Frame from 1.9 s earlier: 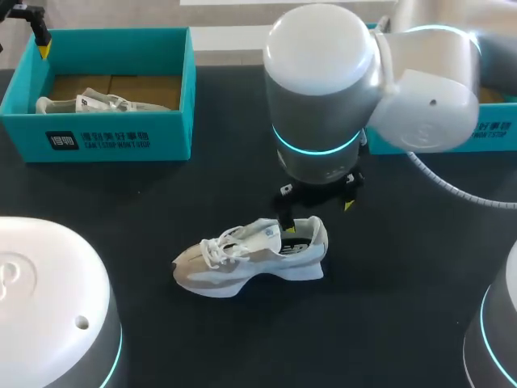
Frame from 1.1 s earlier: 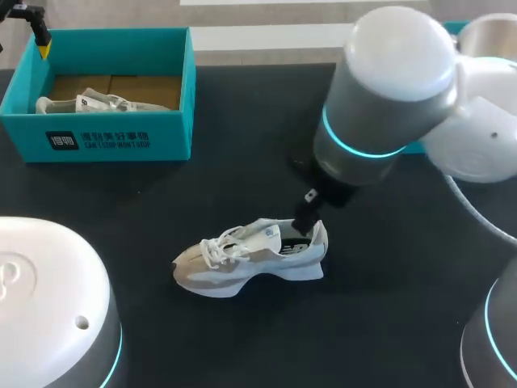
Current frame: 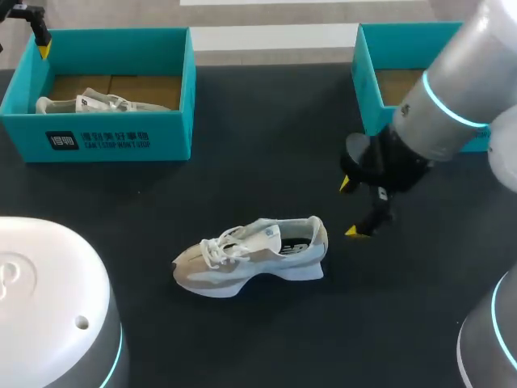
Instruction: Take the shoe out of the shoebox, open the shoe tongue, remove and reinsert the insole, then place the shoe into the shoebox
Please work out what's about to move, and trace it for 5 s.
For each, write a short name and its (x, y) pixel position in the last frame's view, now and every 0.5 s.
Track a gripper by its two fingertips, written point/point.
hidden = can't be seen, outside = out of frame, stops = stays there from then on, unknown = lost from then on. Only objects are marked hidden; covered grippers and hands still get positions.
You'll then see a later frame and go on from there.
robot's right gripper: (350, 237)/(345, 197) (372, 259)/(364, 220) (371, 259)/(363, 221) (369, 253)/(366, 216) (379, 265)/(378, 228) (378, 265)/(376, 228) (374, 262)/(372, 225) (348, 261)/(347, 224) (327, 265)/(324, 228) (310, 272)/(307, 236) (296, 275)/(292, 240)

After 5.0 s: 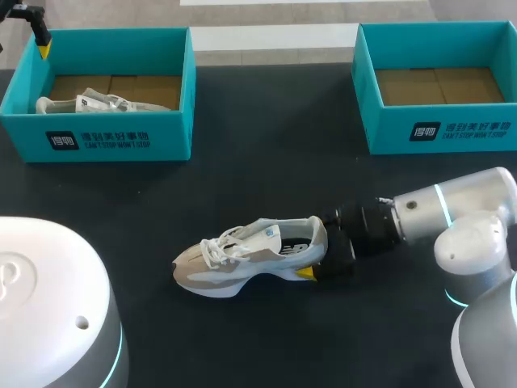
robot's left gripper: (43, 59)/(1, 56) (43, 59)/(1, 56) (43, 59)/(1, 56) (43, 59)/(1, 56) (43, 59)/(1, 56) (99, 68)/(57, 69) (167, 96)/(126, 89) (200, 125)/(171, 103) (214, 107)/(174, 94) (214, 97)/(168, 99) (225, 113)/(183, 131)

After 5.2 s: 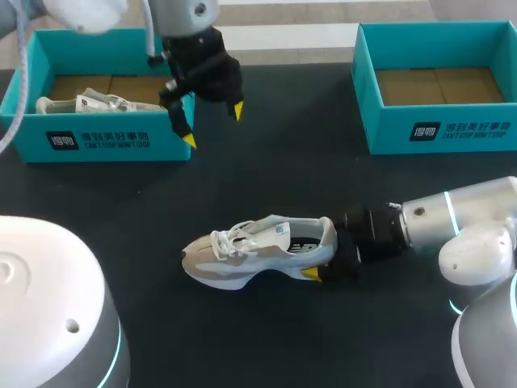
robot's left gripper: (232, 122)/(195, 147) (226, 118)/(209, 154) (225, 145)/(232, 184) (216, 175)/(246, 207) (210, 189)/(255, 203) (222, 219)/(268, 224) (241, 227)/(287, 228) (260, 228)/(306, 229) (253, 236)/(296, 240) (240, 239)/(282, 244) (246, 238)/(267, 240)

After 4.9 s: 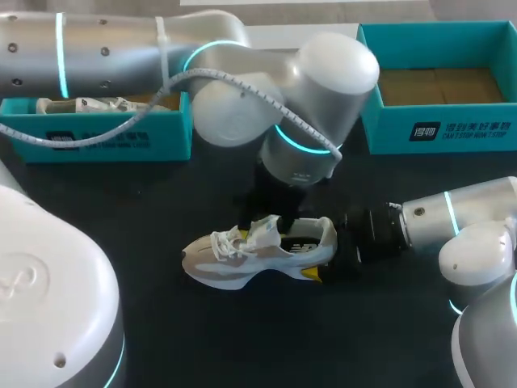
robot's left gripper: (245, 237)/(272, 240) (252, 241)/(254, 241) (226, 239)/(228, 239) (199, 252)/(201, 252) (176, 256)/(203, 255) (157, 237)/(203, 238) (176, 200)/(223, 208) (226, 181)/(252, 194) (259, 197)/(259, 197) (266, 199)/(266, 200) (297, 234)/(298, 235)

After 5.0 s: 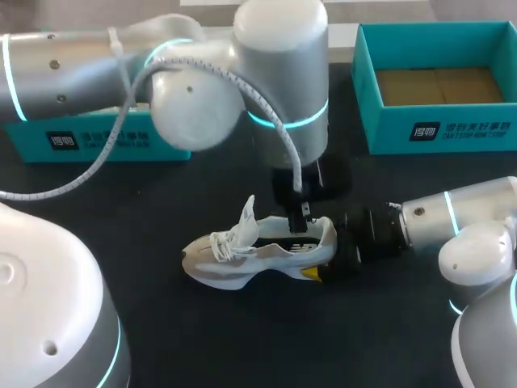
blue and black insole: (263, 254) (263, 254) (263, 254) (263, 254) (263, 254) (263, 255) (263, 256) (263, 253) (262, 248) (262, 243) (273, 238)
robot's left gripper: (297, 234)/(298, 235) (284, 240)/(284, 241) (283, 240)/(283, 241) (283, 245)/(284, 246) (285, 256)/(285, 256) (286, 263)/(286, 268) (286, 256)/(286, 270) (282, 261)/(282, 262) (275, 252)/(275, 254) (268, 238)/(268, 239) (282, 229)/(282, 230)

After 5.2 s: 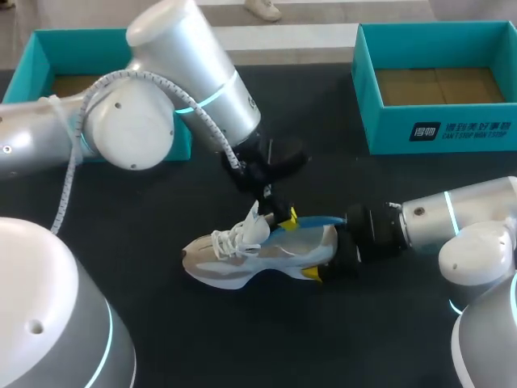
blue and black insole: (277, 236) (284, 235) (284, 236) (286, 234) (293, 225) (305, 196) (310, 166) (303, 158) (302, 152) (306, 139) (309, 133)
robot's left gripper: (293, 229)/(293, 230) (303, 226)/(302, 239) (298, 226)/(297, 244) (300, 232)/(299, 244) (305, 227)/(305, 229) (316, 186)/(316, 188) (316, 142)/(316, 143) (307, 149)/(307, 150) (295, 129)/(295, 129) (304, 112)/(304, 111) (309, 103)/(308, 103)

